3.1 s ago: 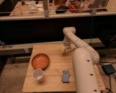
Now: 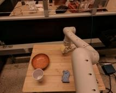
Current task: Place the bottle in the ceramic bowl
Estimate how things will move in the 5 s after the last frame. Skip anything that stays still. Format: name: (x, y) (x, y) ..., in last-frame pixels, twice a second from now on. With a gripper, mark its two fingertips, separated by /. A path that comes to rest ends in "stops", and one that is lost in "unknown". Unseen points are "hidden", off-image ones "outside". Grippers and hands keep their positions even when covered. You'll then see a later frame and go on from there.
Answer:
clear plastic bottle: (69, 49) (69, 49) (69, 49) (69, 49) (69, 49) (69, 49) (69, 49) (69, 49) (69, 50) (69, 51) (69, 52)
robot's right gripper: (69, 49)/(63, 54) (69, 49)/(63, 54) (69, 49)/(63, 54) (69, 49)/(63, 54) (69, 49)/(63, 54) (69, 49)/(63, 55) (69, 48)/(63, 55) (70, 47)/(66, 55) (69, 48)/(68, 57) (67, 49)/(67, 57) (68, 50)/(67, 58)

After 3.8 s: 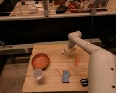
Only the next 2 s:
clear plastic bottle: (69, 50) (69, 51) (69, 52) stops
robot's right gripper: (70, 47)/(68, 56) (68, 49)/(67, 57) (67, 49)/(66, 57) (68, 50)/(67, 58) (69, 52)/(68, 57)

